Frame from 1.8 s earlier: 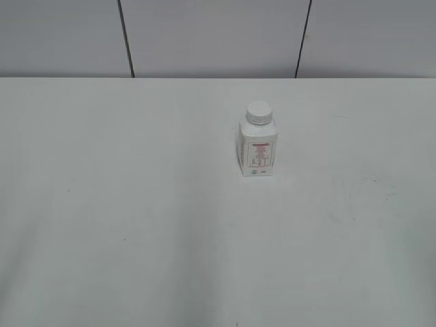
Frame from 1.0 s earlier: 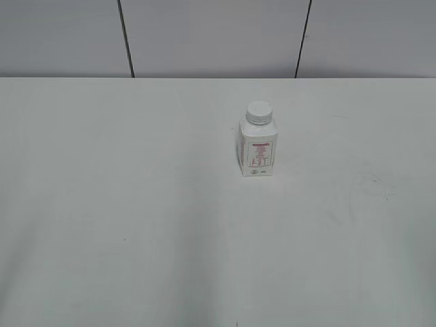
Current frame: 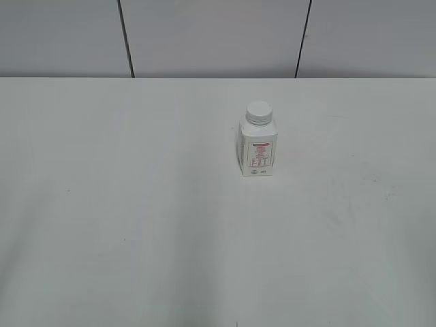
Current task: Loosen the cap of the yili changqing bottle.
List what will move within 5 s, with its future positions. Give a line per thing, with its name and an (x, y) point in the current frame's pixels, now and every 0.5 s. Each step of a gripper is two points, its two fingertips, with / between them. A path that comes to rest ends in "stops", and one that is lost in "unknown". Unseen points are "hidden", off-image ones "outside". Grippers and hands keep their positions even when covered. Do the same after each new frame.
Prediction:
robot's left gripper: outside outside outside outside outside outside/(10, 97) (37, 115)/(70, 128) (116, 121)/(135, 138) (166, 120)/(180, 140) (219, 128)/(231, 149) (245, 126)/(256, 147)

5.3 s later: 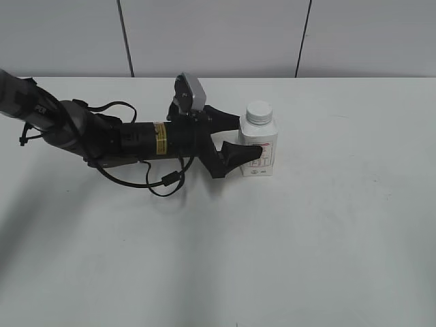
robot's left gripper: (249, 128)/(261, 150) (251, 132)/(259, 148) (251, 133)/(259, 148) (251, 134)/(259, 150) (252, 135)/(259, 150) (252, 135)/(259, 150) (252, 135)/(259, 150) (253, 138)/(259, 153) stops
robot's right gripper: outside outside outside outside outside (428, 90)/outside (368, 90)/(392, 91) (278, 86)/(305, 82) (250, 107)/(277, 99) (248, 115)/(277, 106) (251, 124)/(272, 118)

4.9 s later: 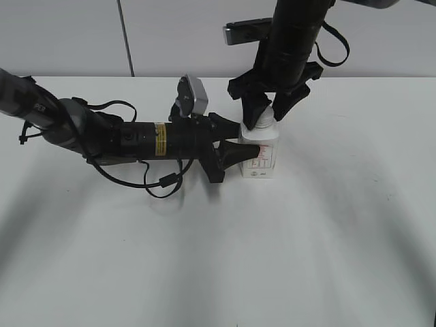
white bottle cap: (261, 114) (261, 114) (261, 114) (258, 90) (282, 52) (352, 71) (355, 150) (345, 160) (342, 165) (339, 170) (339, 170)
robot's left gripper: (253, 139)/(259, 154) (253, 139)/(259, 154) (254, 140)/(259, 154) (253, 140)/(259, 154) (253, 140)/(259, 154) (253, 140)/(259, 154) (254, 140)/(259, 154) (254, 140)/(259, 154) (254, 140)/(259, 154) (253, 140)/(261, 165) (231, 124)/(236, 149)
robot's right gripper: (249, 125)/(274, 117) (253, 126)/(269, 116) (263, 129)/(263, 112) (260, 105)/(259, 87) (270, 63)/(290, 55) (341, 82)/(366, 78) (342, 155)/(365, 153) (332, 165)/(353, 164) (325, 168)/(359, 165) (330, 163)/(363, 159) (342, 117)/(379, 113)

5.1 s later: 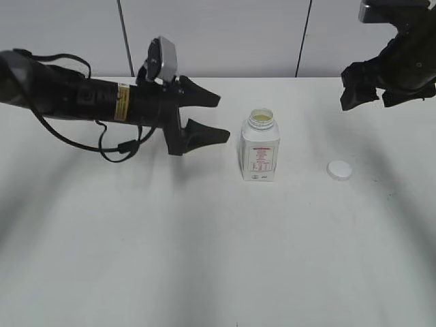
robot's left gripper: (223, 109)/(228, 134) (151, 26)/(172, 52) (36, 44)/(69, 66) (22, 104)/(61, 117) outside/(35, 105) outside outside outside outside outside outside
robot's right gripper: (346, 106)/(383, 102) (364, 72)/(404, 66) (383, 54)/(426, 46) (434, 82)/outside outside outside outside outside outside outside outside

